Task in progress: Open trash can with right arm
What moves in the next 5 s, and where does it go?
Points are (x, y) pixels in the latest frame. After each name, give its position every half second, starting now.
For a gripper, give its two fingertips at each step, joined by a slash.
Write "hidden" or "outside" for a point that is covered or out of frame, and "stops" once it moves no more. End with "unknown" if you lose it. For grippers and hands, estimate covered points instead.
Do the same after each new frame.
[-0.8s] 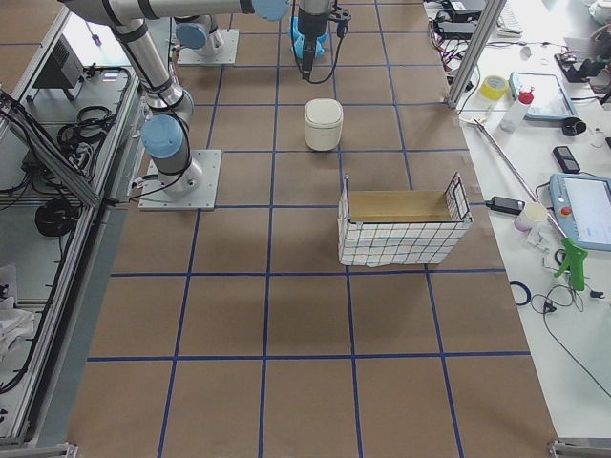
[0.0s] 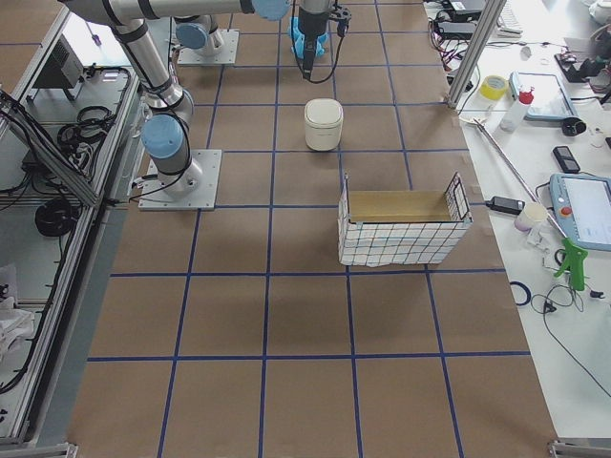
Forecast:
black robot gripper: (305, 78)/(308, 78) (307, 78)/(310, 78) (309, 78)/(311, 78) (309, 78)/(311, 78) (309, 78)/(312, 78) (310, 78)/(312, 78) (311, 78)/(313, 78) (314, 78)/(316, 78) (316, 82)/(318, 82) (318, 90)/(320, 90) (319, 104)/(321, 104)

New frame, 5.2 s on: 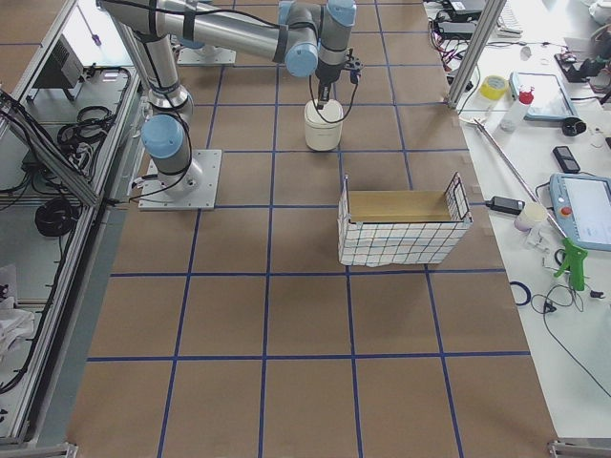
black robot gripper: (319, 108)/(322, 108) (319, 112)/(322, 112) (319, 115)/(322, 115) (320, 117)/(323, 117) (326, 112)/(329, 112) (332, 107)/(334, 107) (331, 99)/(334, 99) (328, 89)/(331, 89) (326, 79)/(328, 79) (323, 76)/(326, 76) (322, 76)/(324, 76)

